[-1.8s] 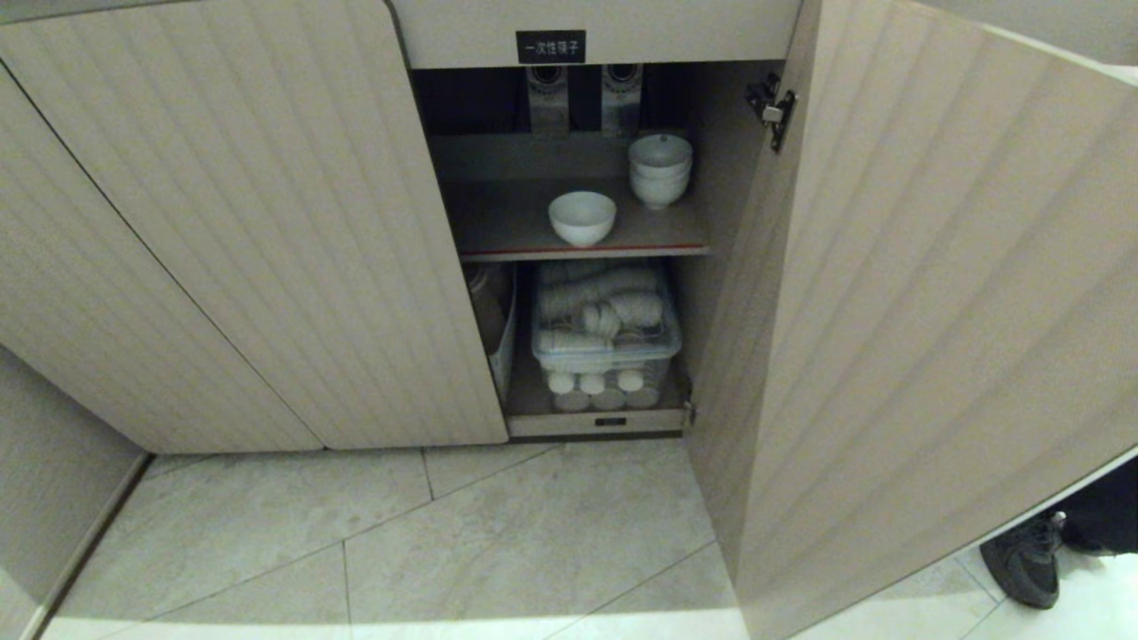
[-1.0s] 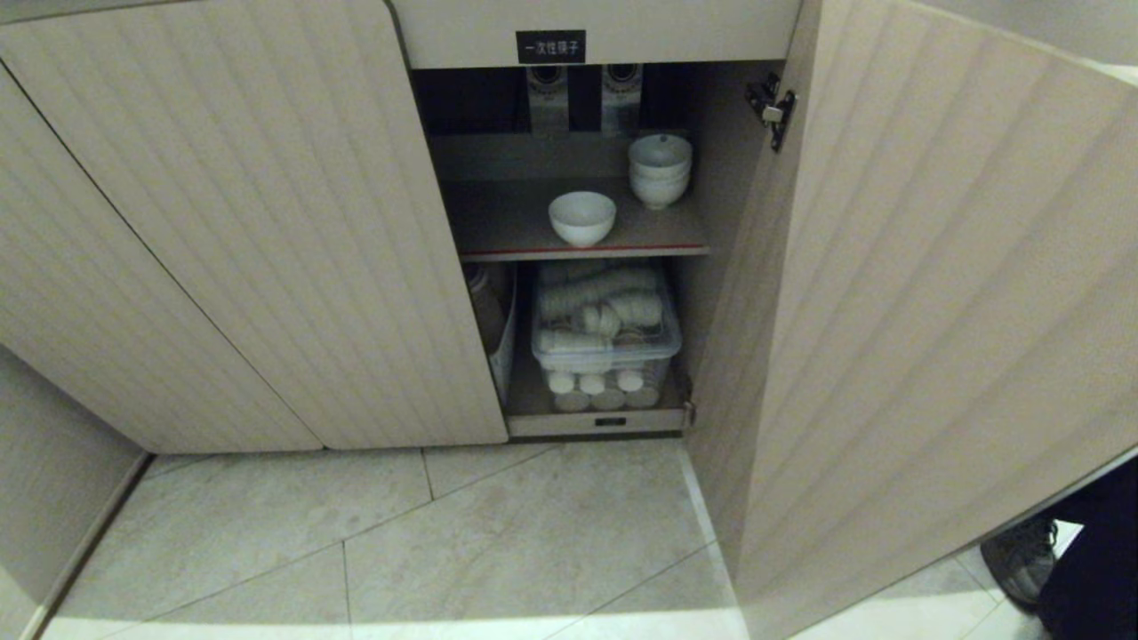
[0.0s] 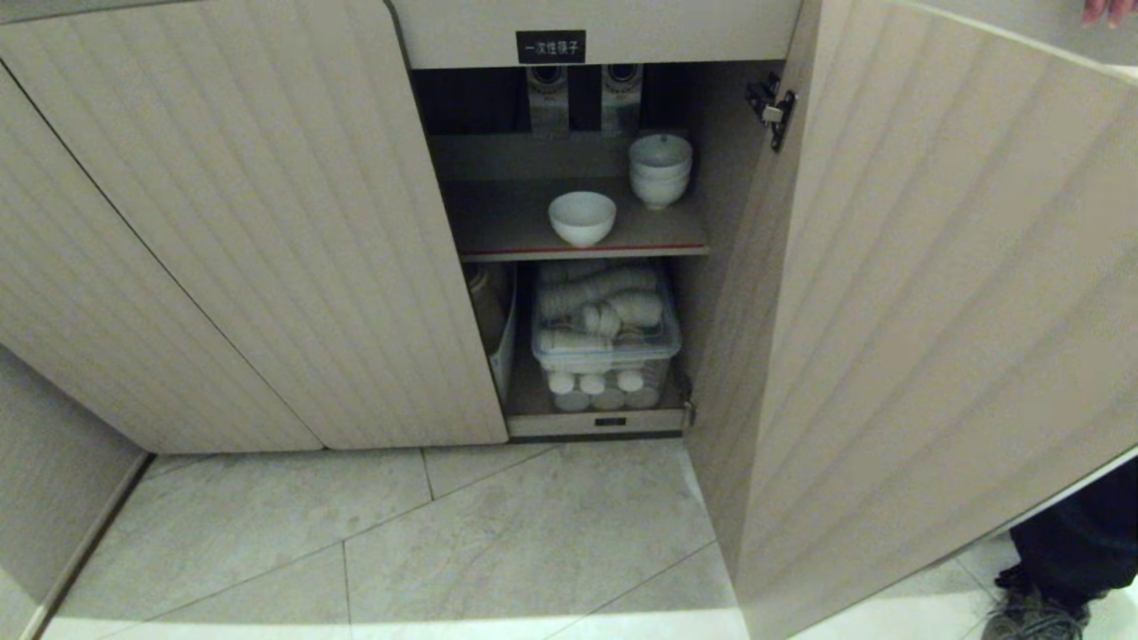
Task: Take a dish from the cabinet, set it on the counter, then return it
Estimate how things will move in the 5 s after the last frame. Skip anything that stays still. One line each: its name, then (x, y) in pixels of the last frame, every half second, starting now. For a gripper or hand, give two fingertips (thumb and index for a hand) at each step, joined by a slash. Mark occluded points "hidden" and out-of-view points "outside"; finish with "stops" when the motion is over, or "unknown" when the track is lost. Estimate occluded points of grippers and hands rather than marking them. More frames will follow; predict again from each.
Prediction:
white bowl: (581, 219) (581, 219) (581, 217) (581, 205) (581, 196) (581, 196) (578, 196) (597, 196) (646, 196) (687, 196) (711, 196)
human hand: (1083, 0)/(1088, 23) (1090, 0)/(1098, 20) (1084, 0)/(1091, 23) (1052, 0)/(1061, 13) (1028, 0)/(1038, 6) (1028, 0)/(1037, 8) (1024, 0)/(1033, 8) (1050, 0)/(1059, 9) (1092, 0)/(1101, 12) outside outside

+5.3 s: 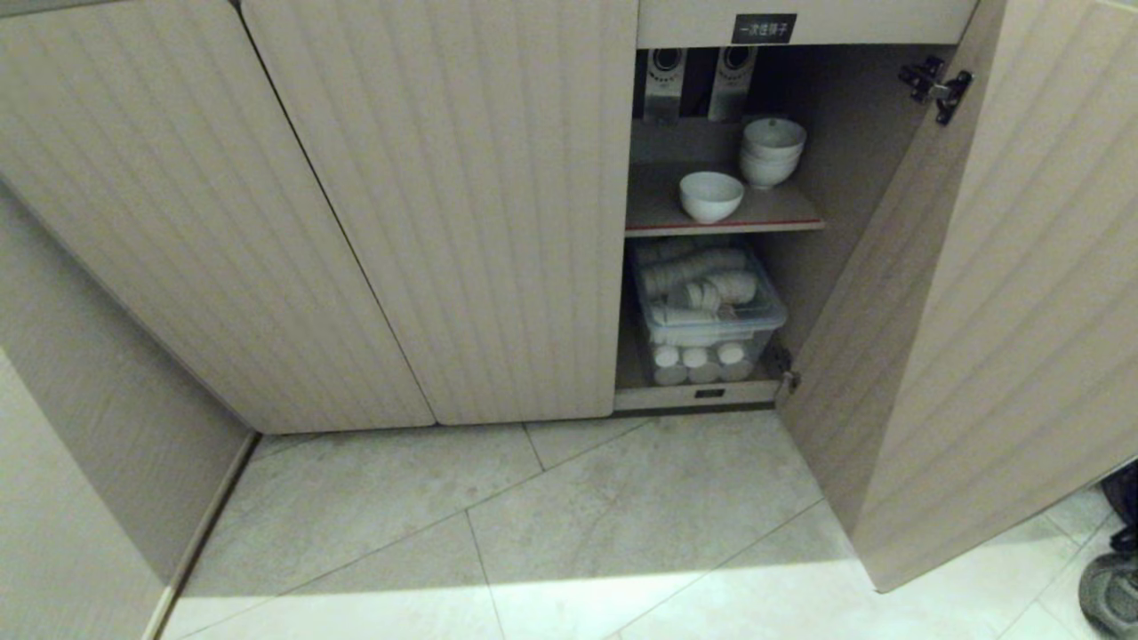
white bowl: (711, 196) (711, 196) (711, 196) (712, 198) (718, 211) (733, 244) (756, 284) (776, 325) stops

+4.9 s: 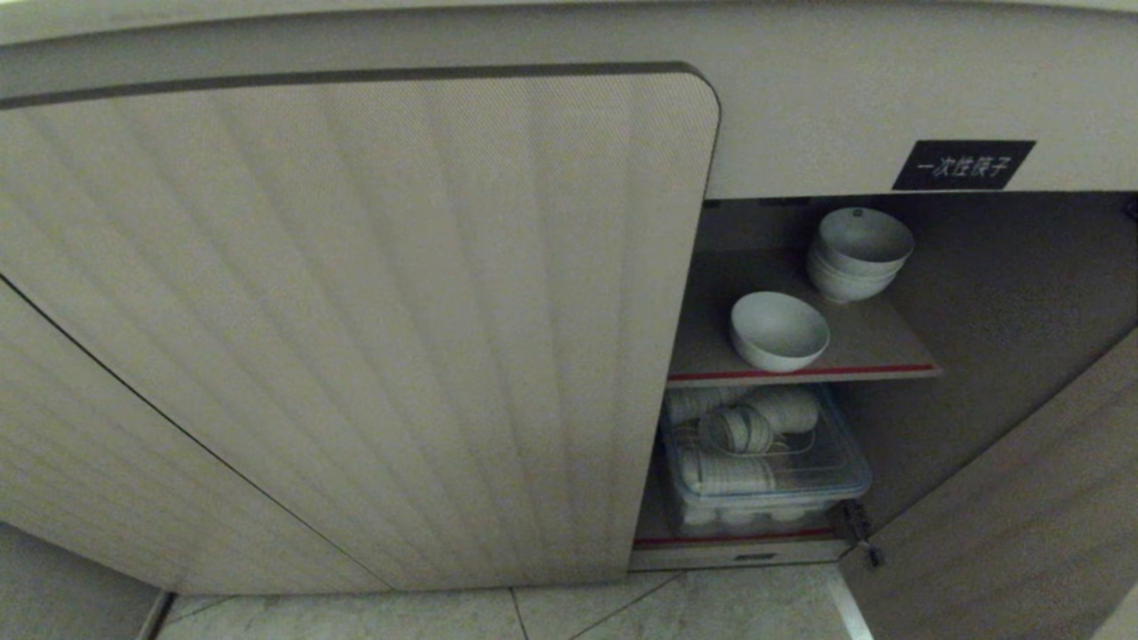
robot's right gripper: outside outside outside outside outside (1002, 624)/(1004, 621) (949, 535)/(951, 533) (913, 475)/(916, 474) (883, 427)/(886, 427) (869, 409)/(871, 409) (857, 390)/(860, 390)

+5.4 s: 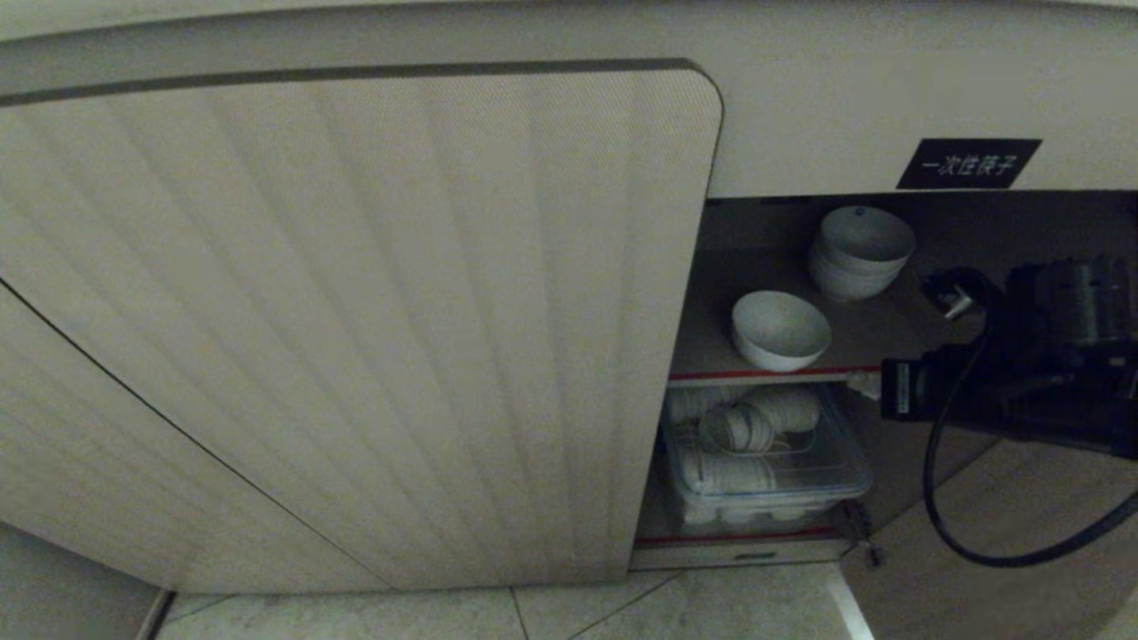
robot's right gripper: (852, 380)/(855, 380) (850, 373)/(853, 373) (849, 360)/(851, 361) (849, 358)/(852, 358) (849, 356)/(852, 356) (845, 354)/(859, 355) (826, 349)/(877, 357) (818, 343)/(884, 354) (808, 342)/(879, 354) (794, 331)/(866, 342) (779, 319)/(850, 329)

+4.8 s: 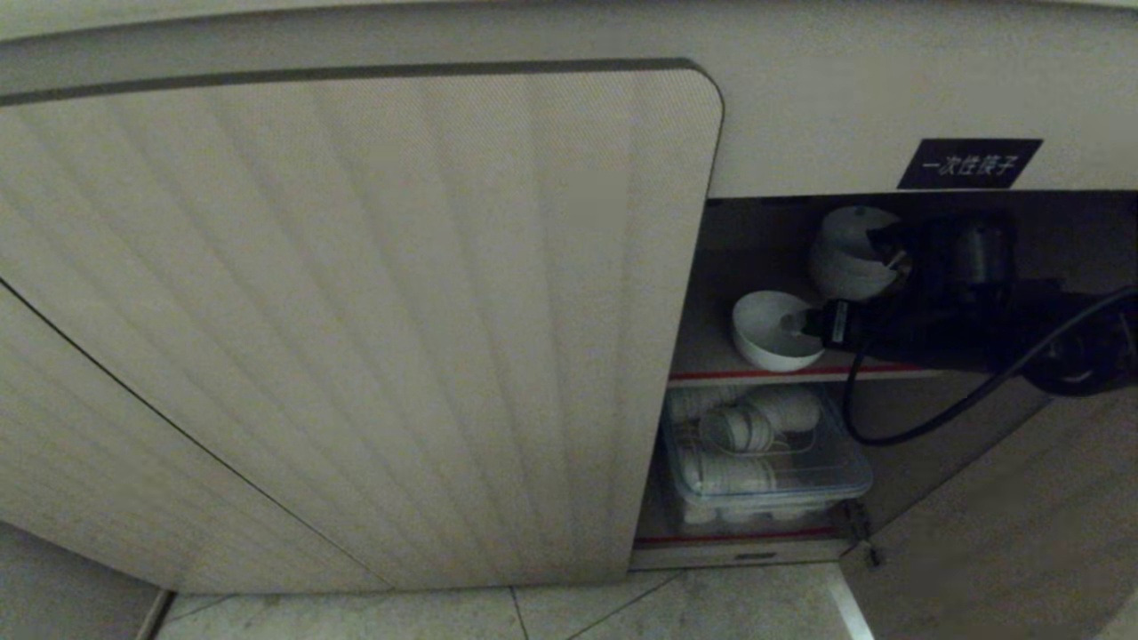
robot's right gripper: (784, 322)/(857, 332) (775, 320)/(846, 330) (774, 315)/(847, 325) (768, 317)/(840, 327) (766, 320)/(838, 329) (775, 322)/(825, 329) (797, 323)/(804, 324) (798, 324)/(805, 325) (802, 335)/(809, 336) (806, 342)/(813, 343) (811, 345)/(818, 345)

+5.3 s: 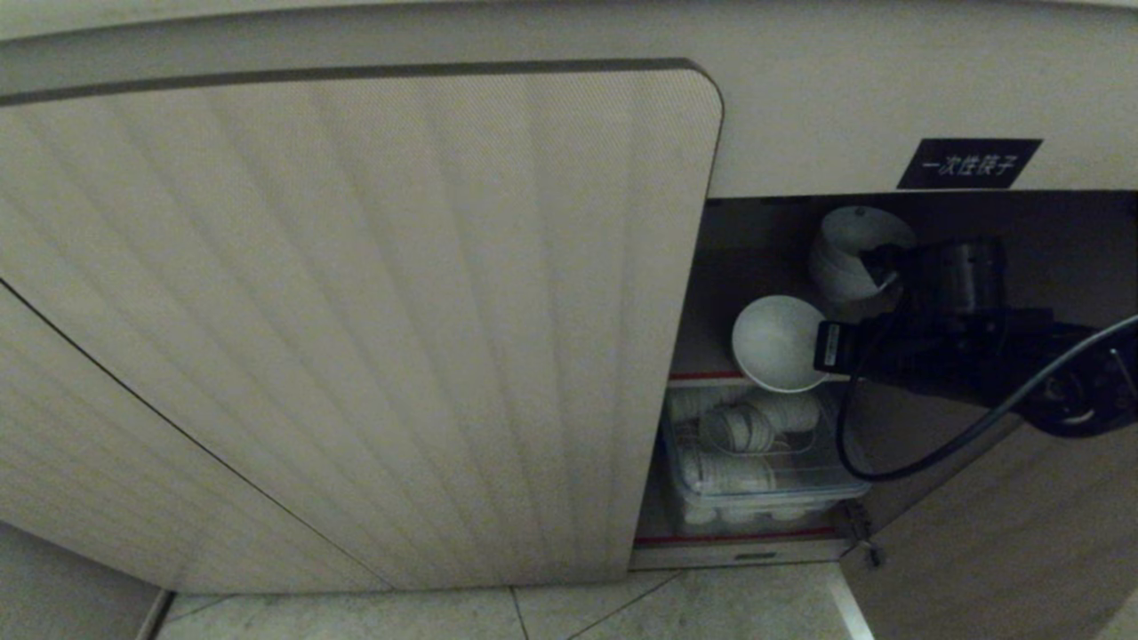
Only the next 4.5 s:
white bowl: (782, 343) (790, 353) (797, 363) (810, 389) (823, 417) (838, 447) (866, 518) (902, 580) (921, 614) (925, 634)
robot's right gripper: (815, 343)/(821, 343) (823, 345)/(829, 346) (832, 360)/(839, 361) (845, 379)/(851, 380) (855, 398)/(862, 399) (868, 439)/(875, 439) (891, 498)/(899, 497) (933, 555)/(940, 551) (950, 586)/(956, 581) (954, 595)/(961, 591)

